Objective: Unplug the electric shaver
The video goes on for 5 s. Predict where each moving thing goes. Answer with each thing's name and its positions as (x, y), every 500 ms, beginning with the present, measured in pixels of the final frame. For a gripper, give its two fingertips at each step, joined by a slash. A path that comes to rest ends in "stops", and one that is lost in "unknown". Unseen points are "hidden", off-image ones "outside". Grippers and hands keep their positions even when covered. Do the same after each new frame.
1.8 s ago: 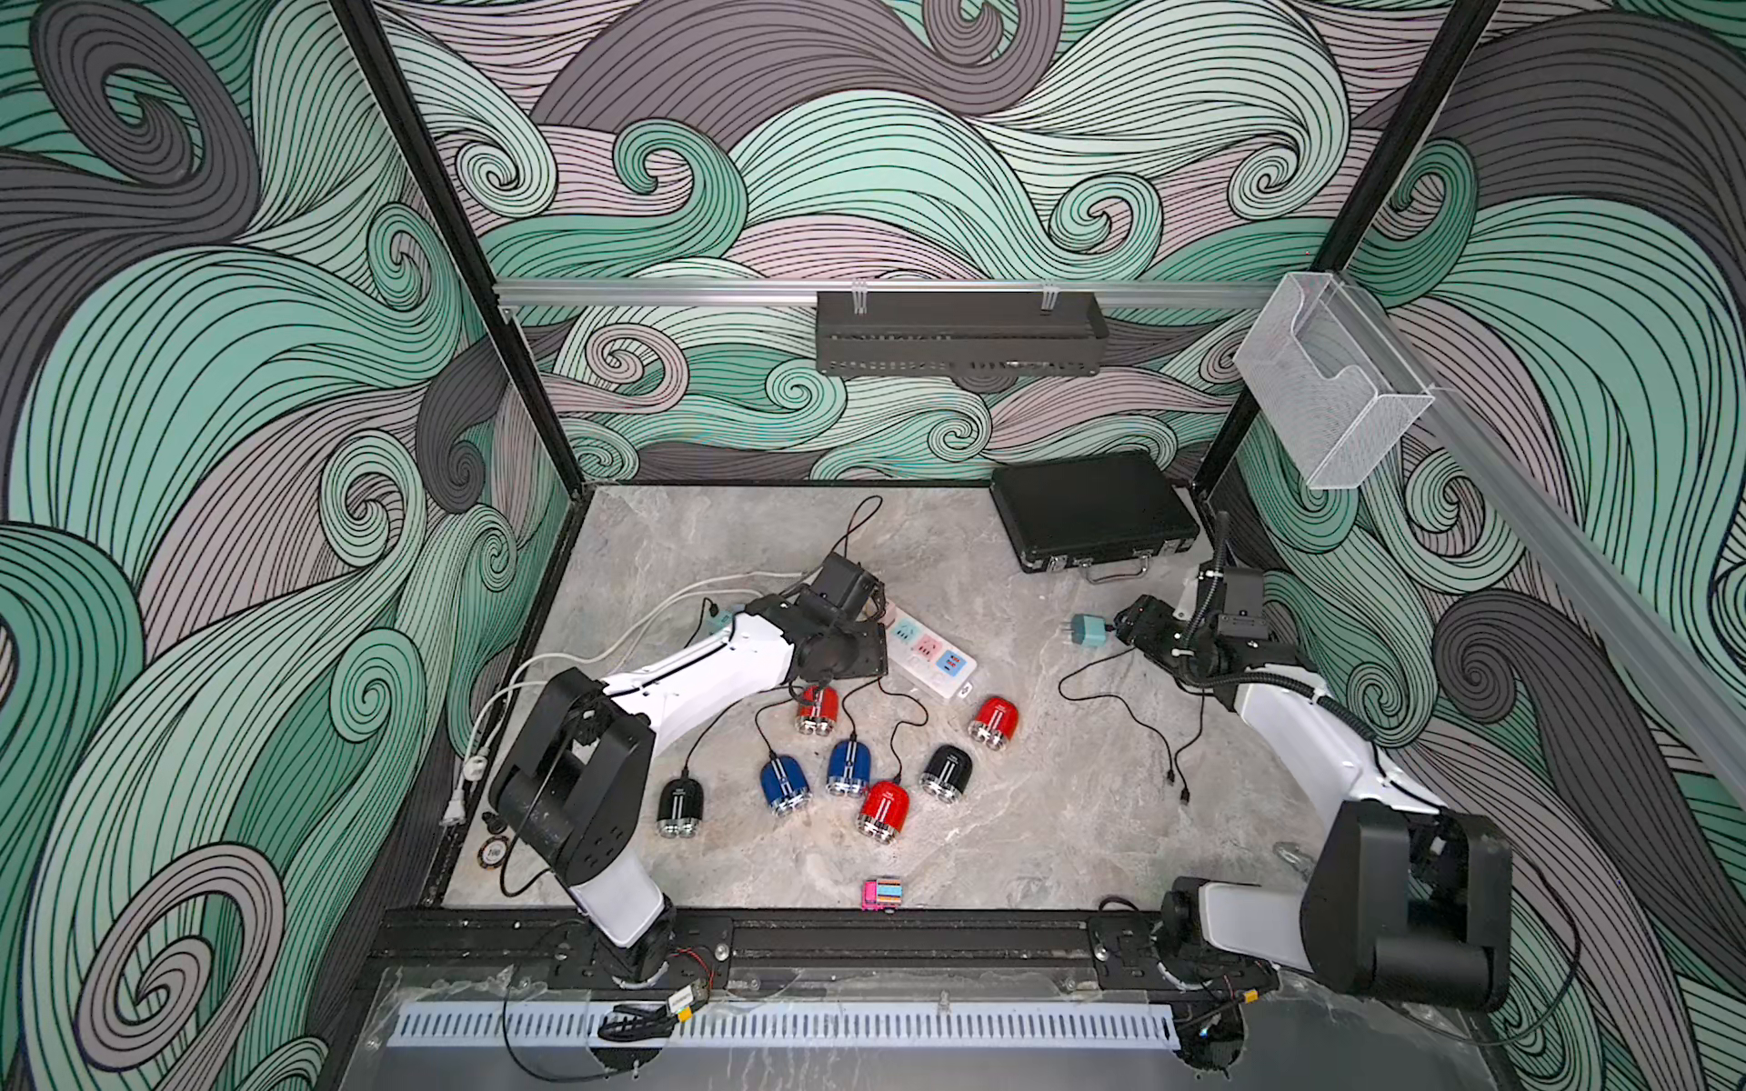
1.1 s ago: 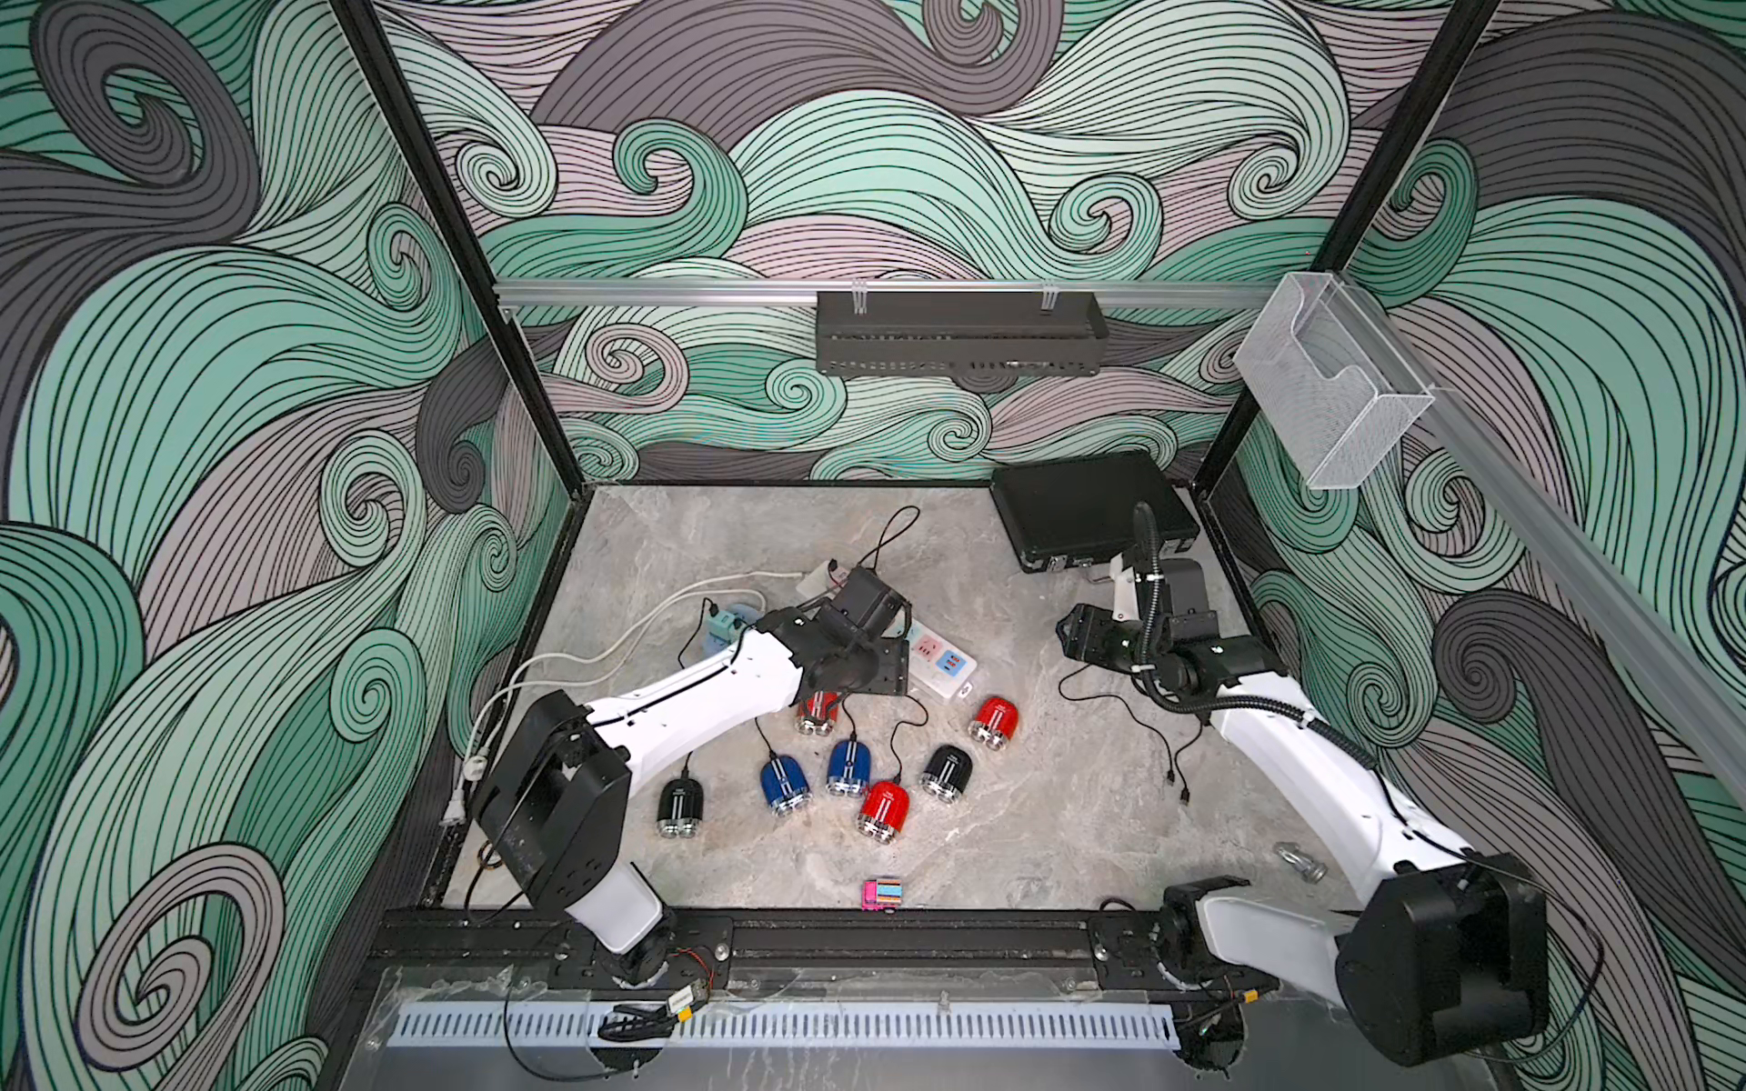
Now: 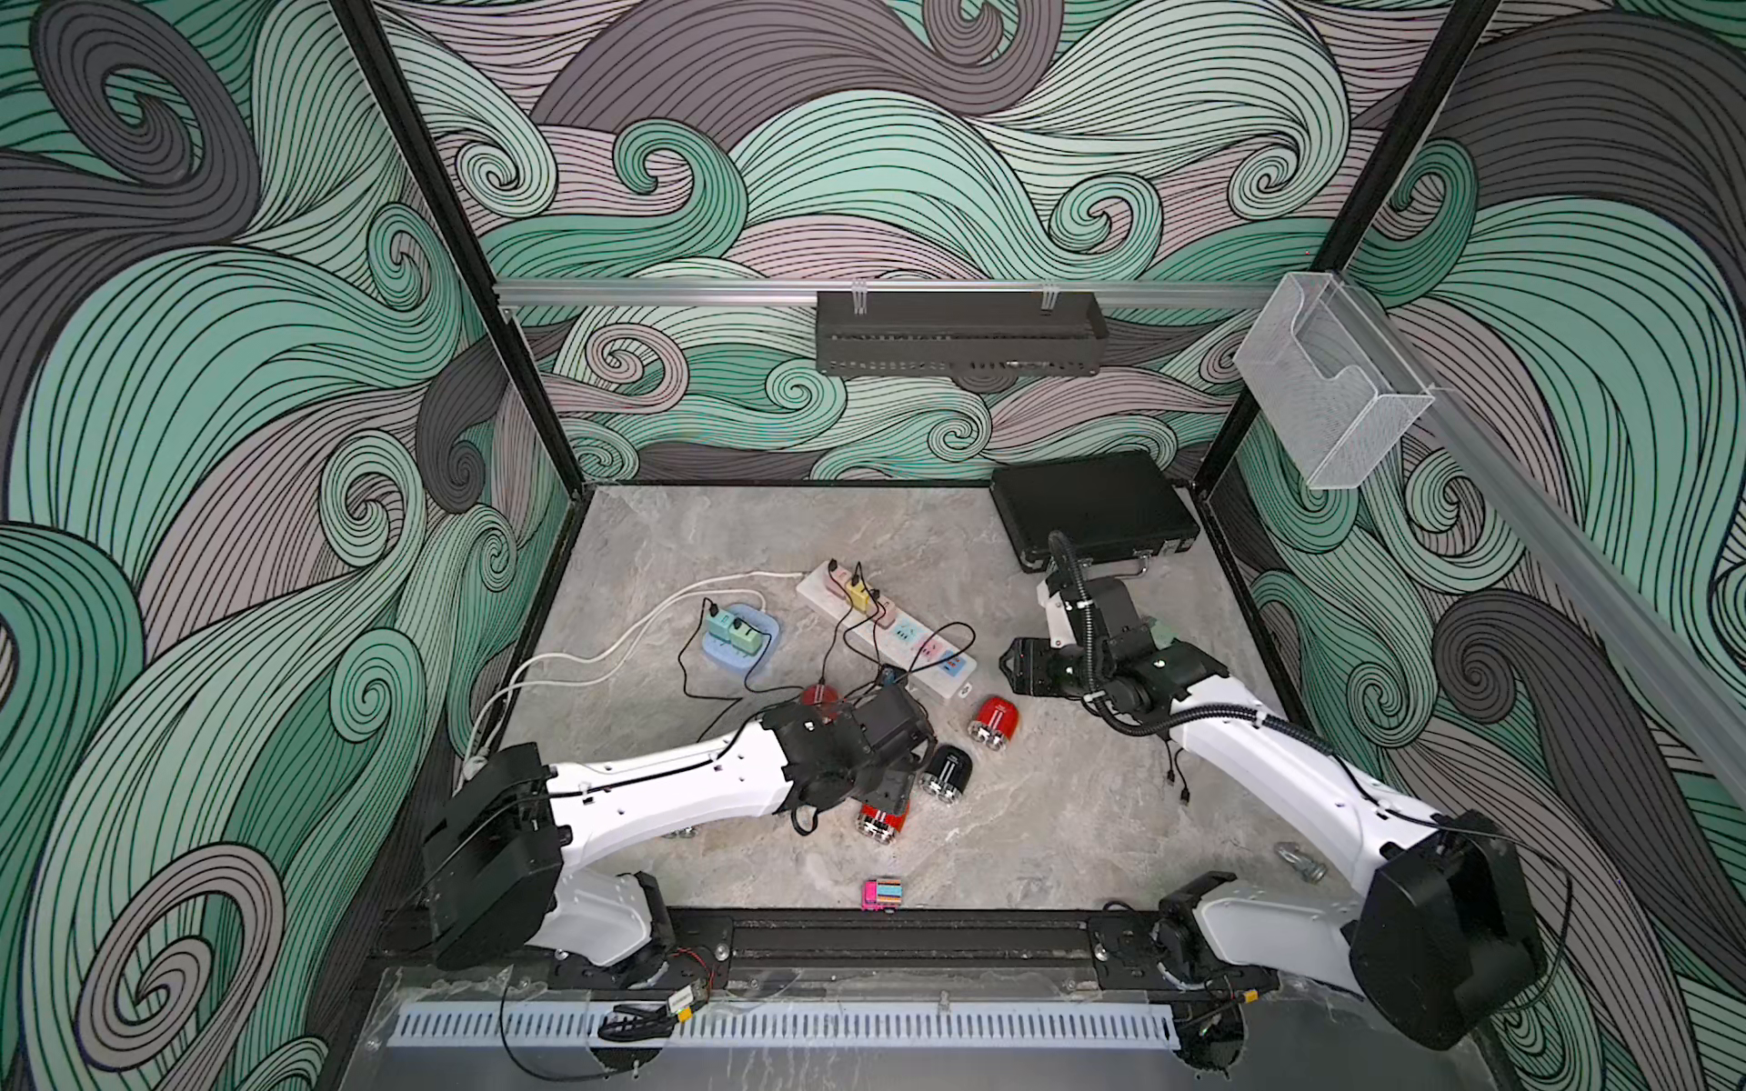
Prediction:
red electric shaver: (884, 810) hidden hidden hidden hidden hidden hidden (884, 761) stops
black charging cable: (898, 693) (898, 693) (898, 693) (898, 693) (898, 693) (898, 688) (896, 675) (891, 662) stops
robot's left gripper: (858, 758)/(906, 777) (861, 792)/(905, 819) (862, 801)/(906, 829) (864, 809)/(906, 832) (873, 815)/(914, 837) (873, 815)/(907, 833) (866, 784)/(902, 800) (863, 767)/(898, 778) stops
robot's right gripper: (1001, 664)/(1042, 666) (1000, 672)/(1041, 674) (1000, 675)/(1041, 678) (999, 678)/(1040, 680) (997, 673)/(1038, 676) (996, 672)/(1037, 675) (982, 676)/(1019, 681) (932, 689)/(962, 690) (889, 708)/(914, 707) (873, 715)/(889, 715) (872, 714)/(881, 714)

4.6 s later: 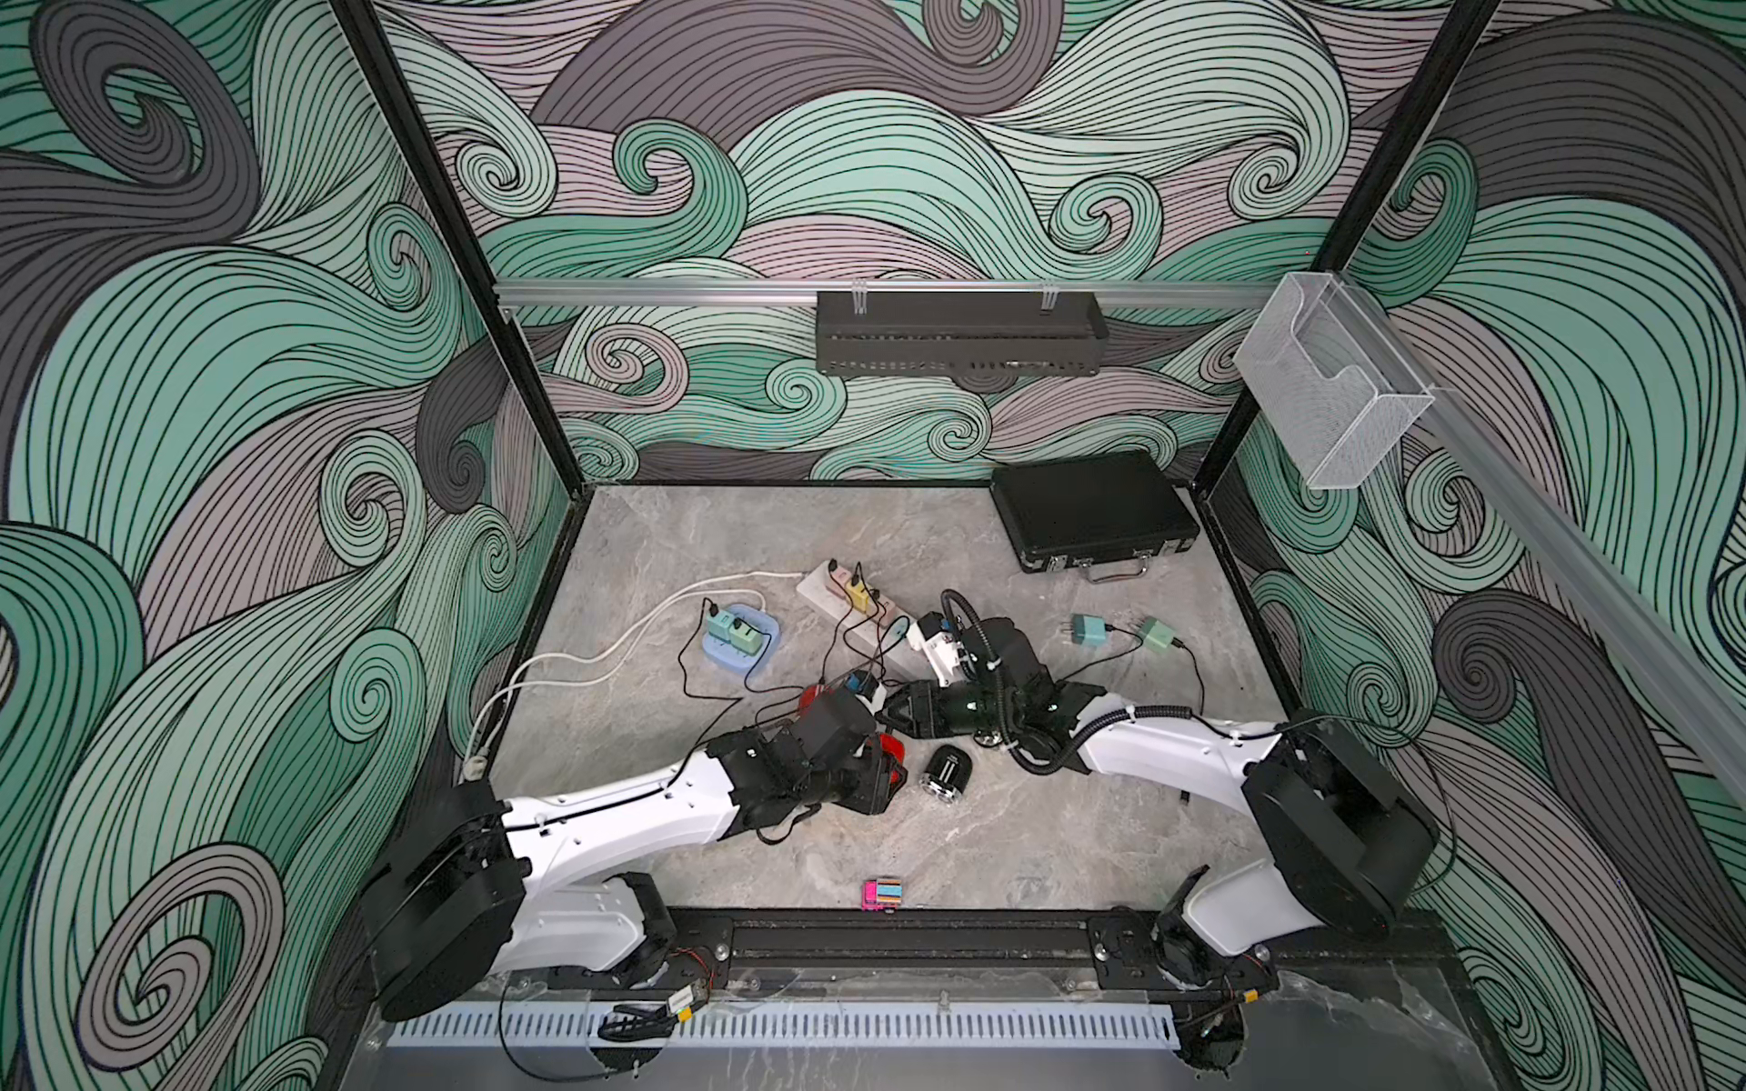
red electric shaver: (884, 758) (884, 758) (883, 758) (881, 758) (886, 764) (890, 770) (898, 779) (903, 791) (903, 799) hidden hidden
black charging cable: (884, 657) (884, 657) (884, 657) (884, 657) (896, 652) (909, 646) (930, 638) (950, 632) stops
robot's left gripper: (867, 765)/(901, 775) (865, 766)/(898, 775) (863, 767)/(896, 776) (863, 767)/(896, 777) (864, 768)/(897, 778) (864, 778)/(897, 788) (888, 790)/(921, 805) (880, 798)/(914, 814) (876, 810)/(909, 828) stops
robot's right gripper: (873, 714)/(887, 714) (873, 715)/(881, 715) (876, 720)/(882, 720) (878, 718)/(880, 719) (890, 706)/(891, 706) (909, 690)/(910, 690) (968, 657)/(970, 658) (1002, 641)/(1003, 642) (1010, 647)/(1012, 648) (1006, 659)/(1008, 660) (1001, 671)/(1004, 673)

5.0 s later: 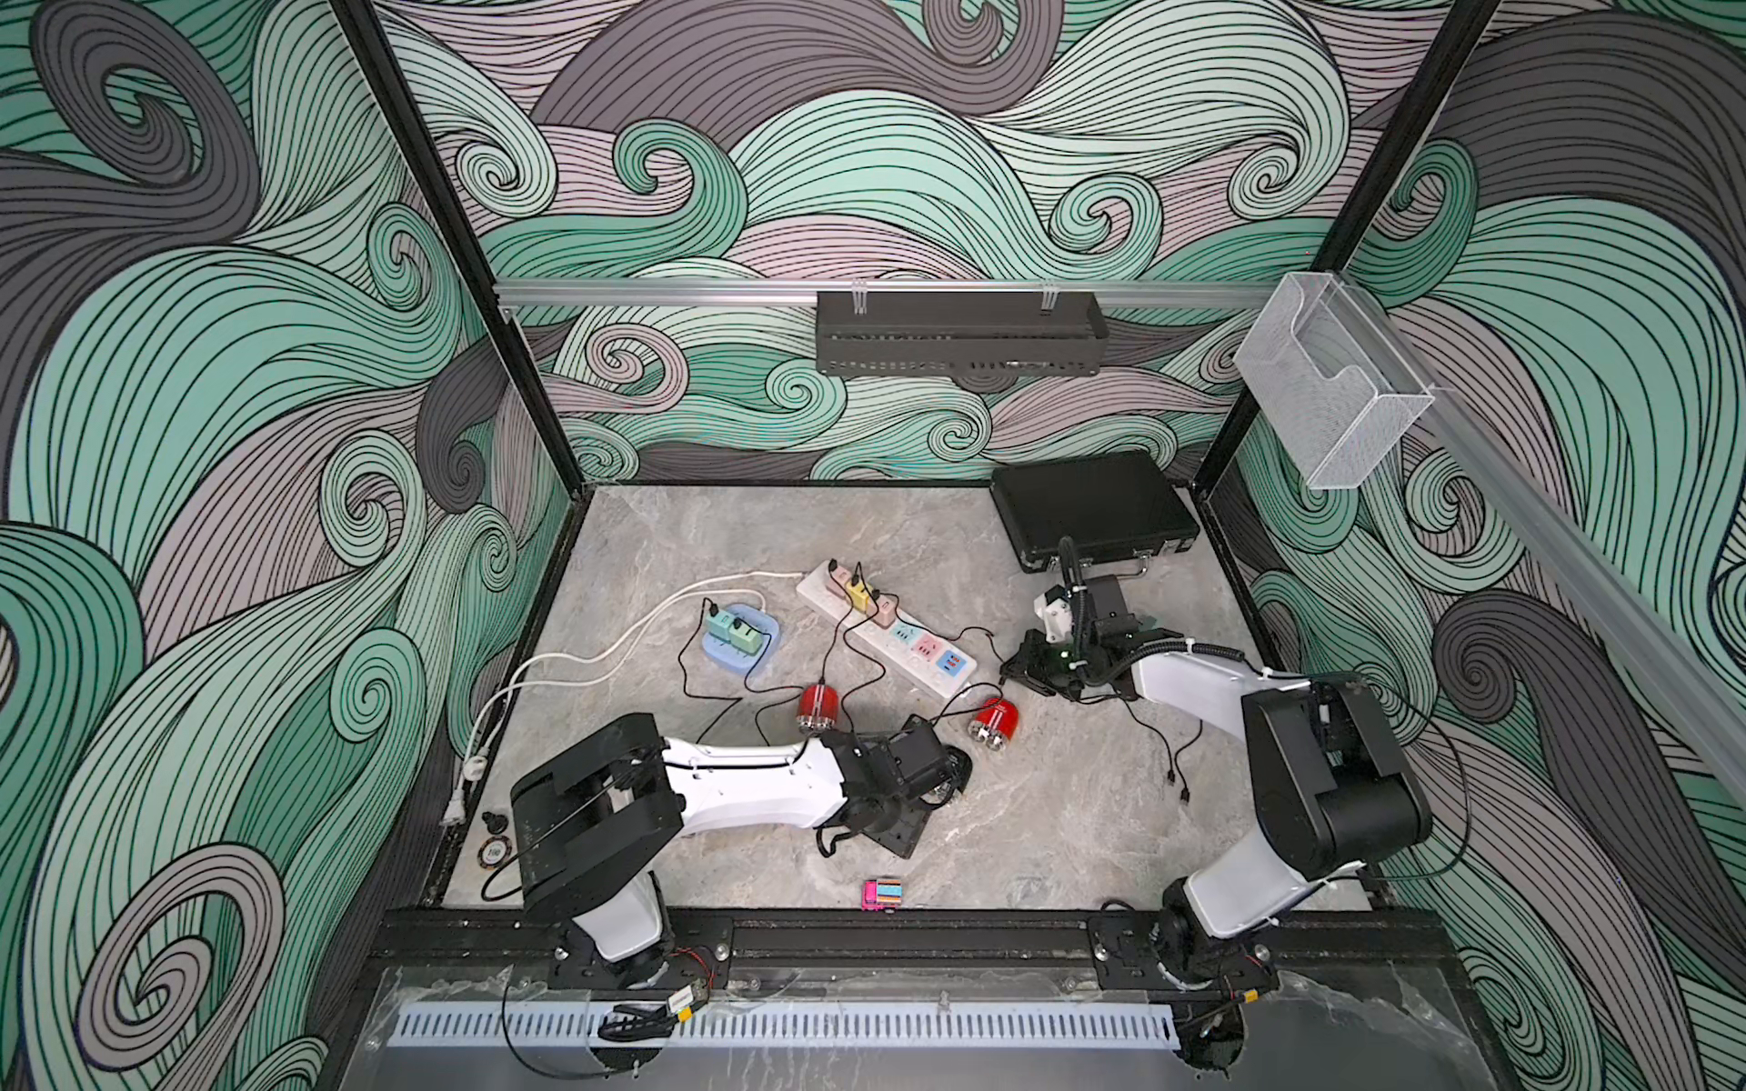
robot's left gripper: (869, 804)/(912, 829) (873, 765)/(918, 788) (837, 722)/(884, 734) (839, 684)/(884, 690) (840, 661)/(878, 659) (839, 657)/(870, 646) stops
robot's right gripper: (1001, 671)/(1004, 673) (998, 669)/(1001, 671) (985, 664)/(990, 667) (987, 647)/(1006, 654) (971, 628)/(996, 631) (918, 613)/(948, 607) (895, 617)/(928, 606) (886, 617)/(919, 605) (880, 616)/(909, 603) stops

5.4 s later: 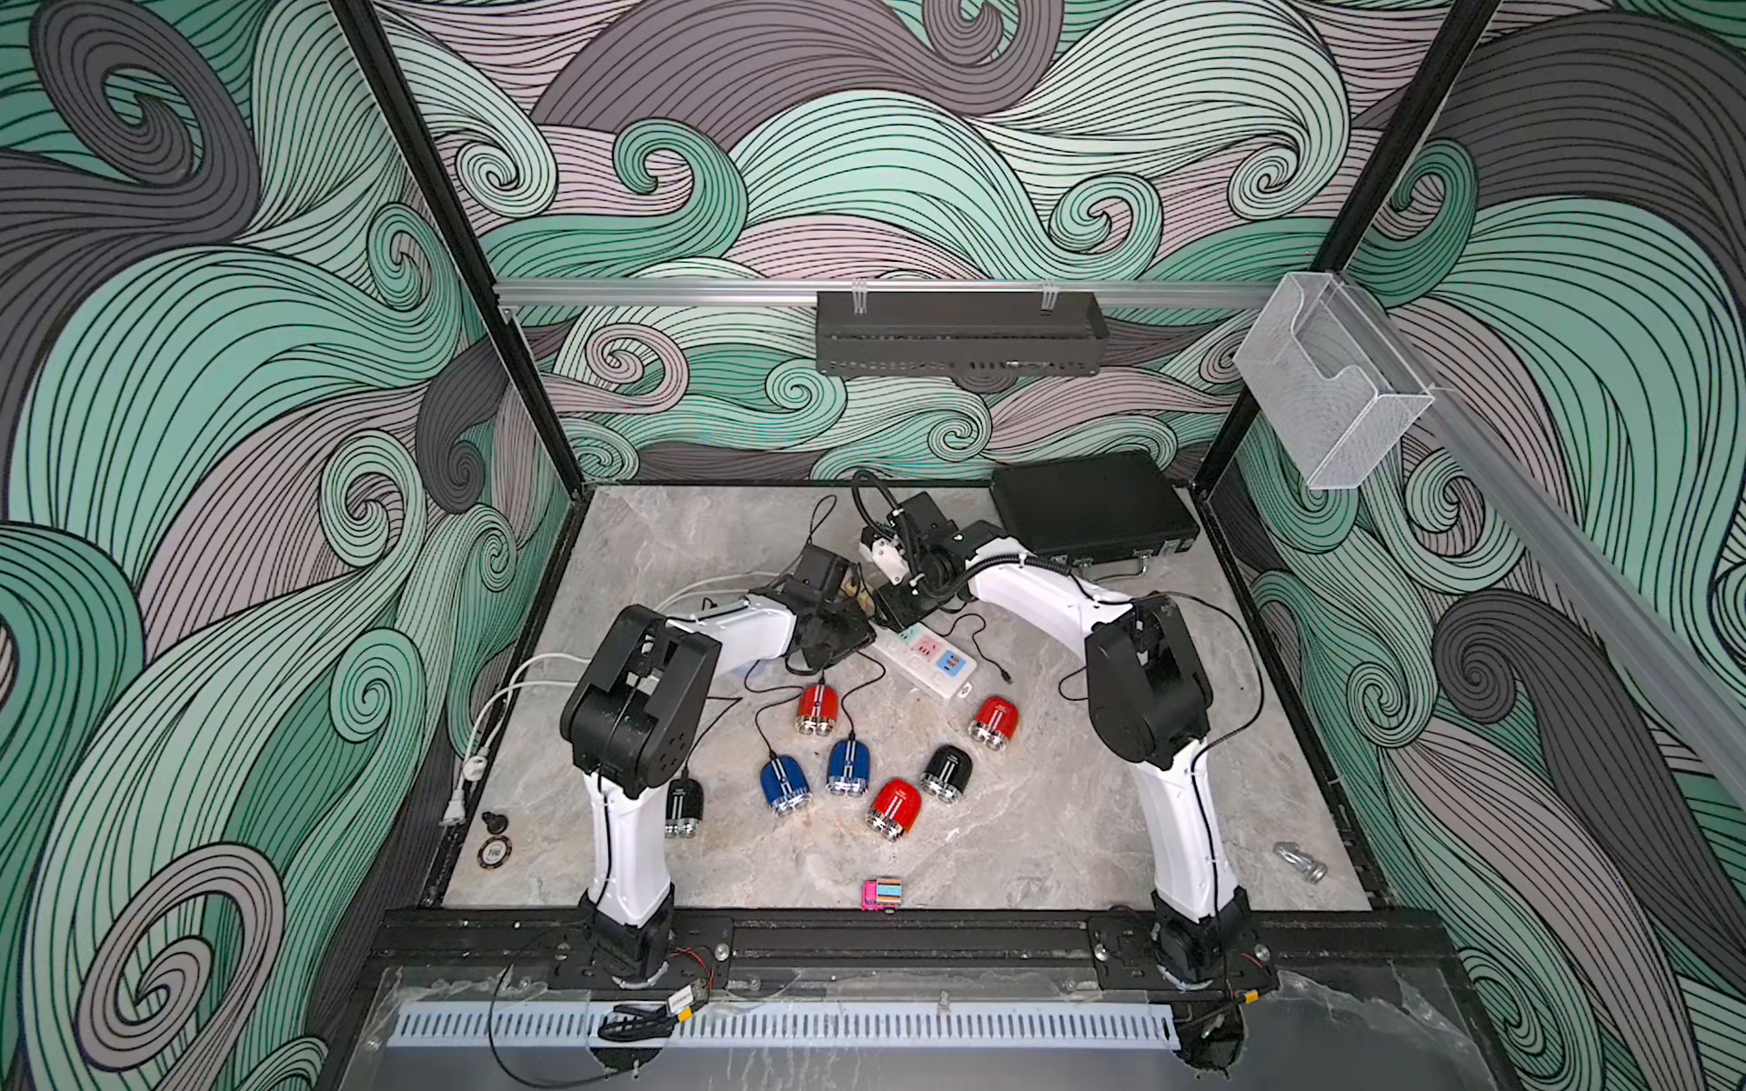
black charging cable: (952, 633) (952, 633) (952, 633) (952, 633) (952, 633) (952, 633) (953, 632) (958, 630) (977, 628) (1031, 641) (1065, 660)
robot's right gripper: (879, 620)/(900, 607) (879, 624)/(898, 613) (876, 622)/(893, 611) (876, 620)/(891, 610) (877, 617)/(890, 608) (878, 616)/(889, 608) (877, 617)/(888, 608) (880, 612)/(891, 602) (901, 607)/(913, 598) (960, 581)/(975, 576) (1005, 604)/(1020, 604)

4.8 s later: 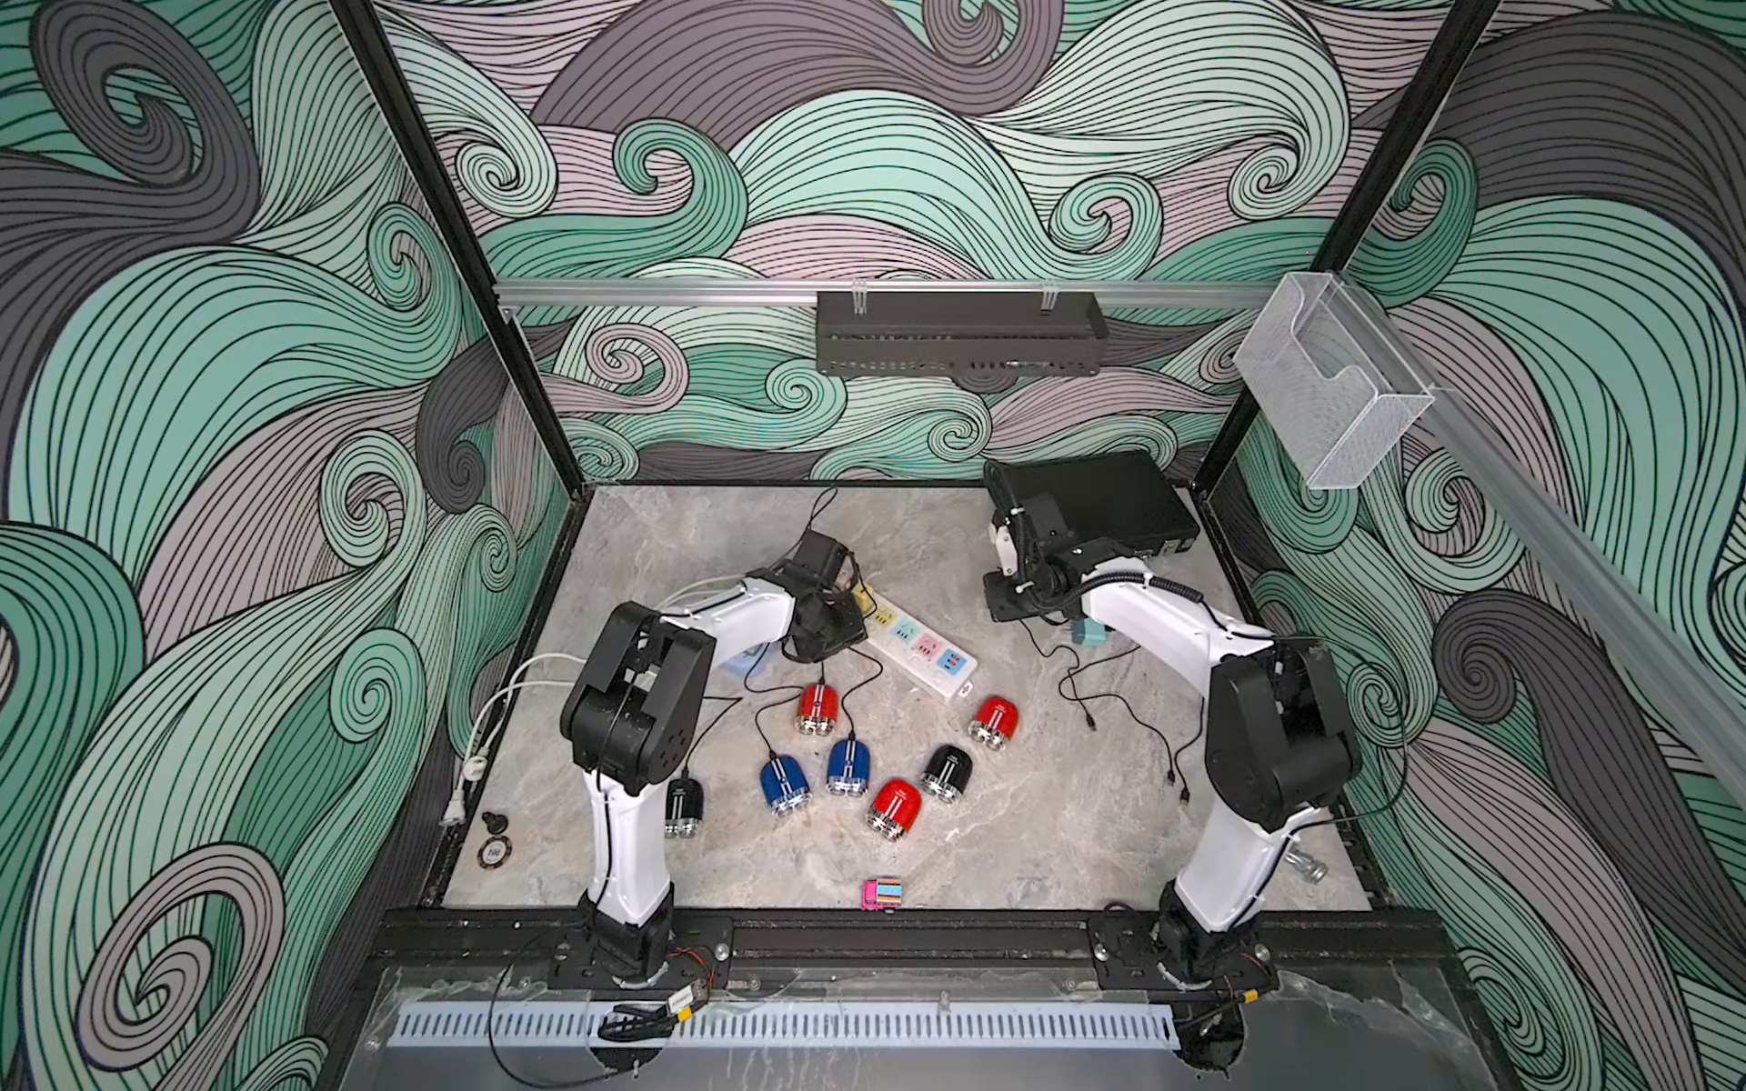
robot's left gripper: (841, 647)/(866, 635) (841, 638)/(867, 627) (841, 628)/(868, 617) (830, 644)/(858, 634) (822, 653)/(851, 643) (818, 656)/(848, 647) (818, 657)/(848, 648) (817, 657)/(848, 648) (815, 663)/(852, 655) (835, 703)/(878, 703) (823, 746)/(869, 749)
robot's right gripper: (992, 602)/(1008, 599) (1017, 586)/(1031, 590) (1006, 605)/(1018, 611) (1009, 606)/(1020, 614) (1009, 606)/(1023, 616) (1012, 614)/(1031, 628) (1021, 614)/(1044, 631) (1032, 627)/(1057, 645) (1053, 636)/(1082, 653) (1042, 646)/(1075, 656) (1004, 674)/(1040, 677)

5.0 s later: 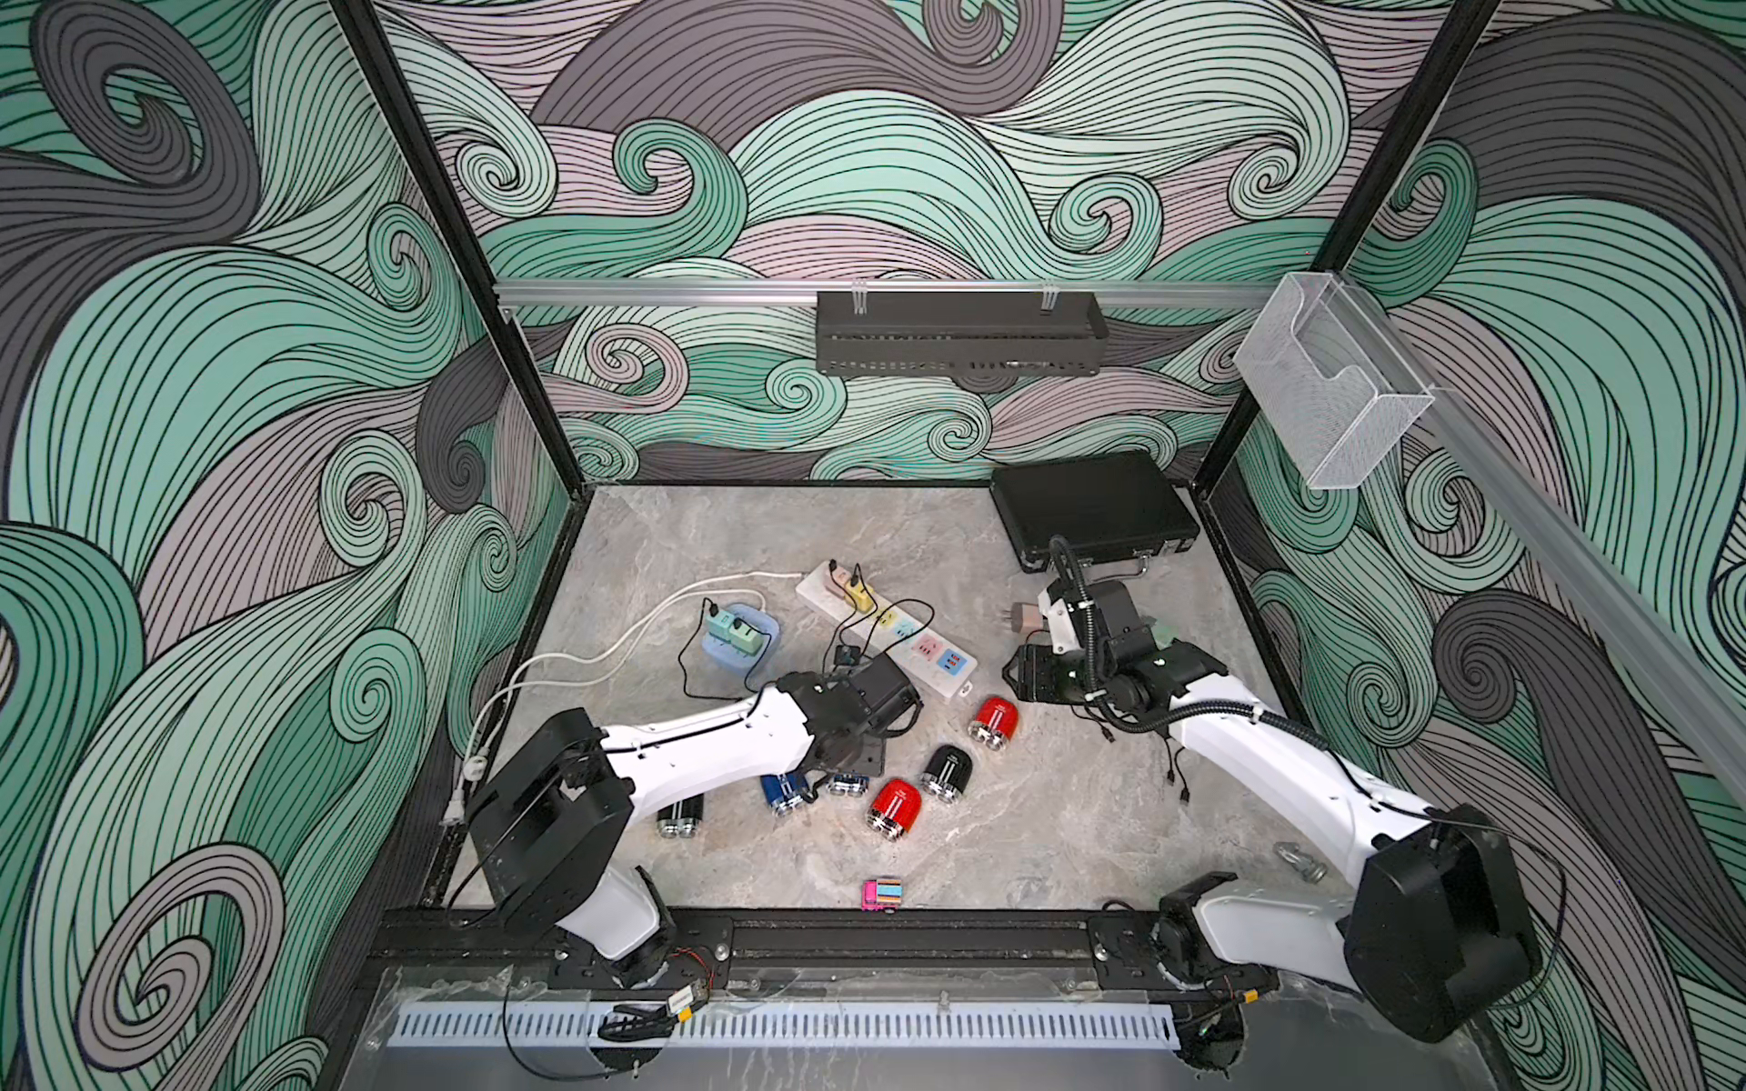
robot's right gripper: (1004, 674)/(1040, 677) (988, 688)/(1020, 689) (968, 693)/(999, 691) (966, 693)/(997, 691) (957, 689)/(987, 689) (921, 690)/(945, 693) (882, 708)/(902, 710) (852, 709)/(869, 713) stops

